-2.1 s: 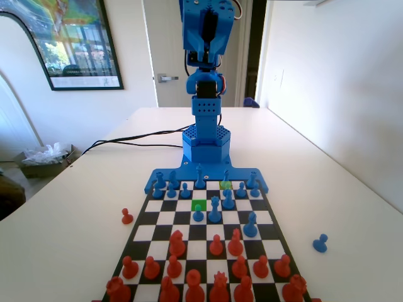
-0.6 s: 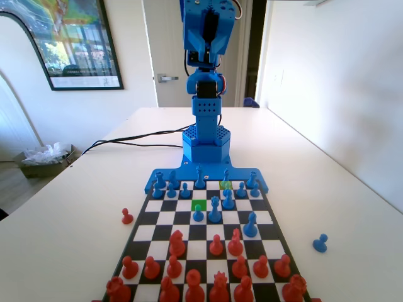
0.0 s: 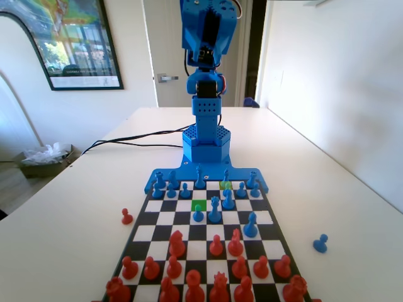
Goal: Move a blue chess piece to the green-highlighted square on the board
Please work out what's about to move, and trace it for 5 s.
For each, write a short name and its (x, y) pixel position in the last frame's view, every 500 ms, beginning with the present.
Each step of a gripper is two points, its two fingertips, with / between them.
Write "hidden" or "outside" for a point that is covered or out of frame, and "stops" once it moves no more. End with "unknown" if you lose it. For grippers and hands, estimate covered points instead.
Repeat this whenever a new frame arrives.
gripper: (202, 77)/(213, 78) (203, 76)/(204, 76) (210, 61)/(211, 61) (219, 109)/(219, 110) (221, 153)/(221, 153) (233, 162)/(233, 162) (231, 180)/(231, 176) (232, 181)/(232, 177) (229, 185)/(229, 182) (227, 188)/(227, 185) (227, 189)/(227, 187)

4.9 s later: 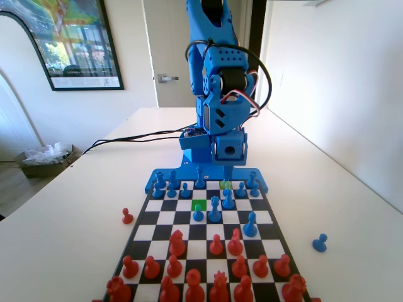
blue chess bishop: (226, 181) (226, 181) (225, 176) (219, 163) (204, 161) (201, 176) (202, 191) (202, 195) (201, 198) stops
gripper: (227, 189)/(227, 186) (228, 190)/(228, 189) (225, 183)/(225, 182) (216, 169)/(217, 168) (202, 171)/(203, 169) (197, 193)/(199, 191) (201, 207)/(203, 205) (194, 207)/(195, 205) (196, 207)/(198, 206) (197, 210)/(199, 208) (195, 208)/(200, 204)

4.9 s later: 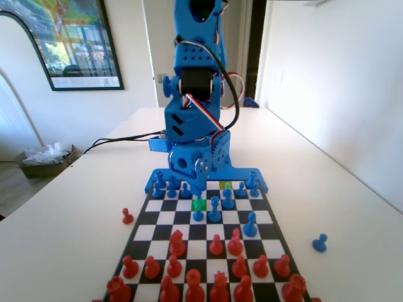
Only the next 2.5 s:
gripper: (195, 209)/(199, 205) (199, 198)/(201, 196) (209, 162)/(209, 161) (222, 109)/(223, 109) (210, 72)/(211, 72) (204, 76)/(205, 76)

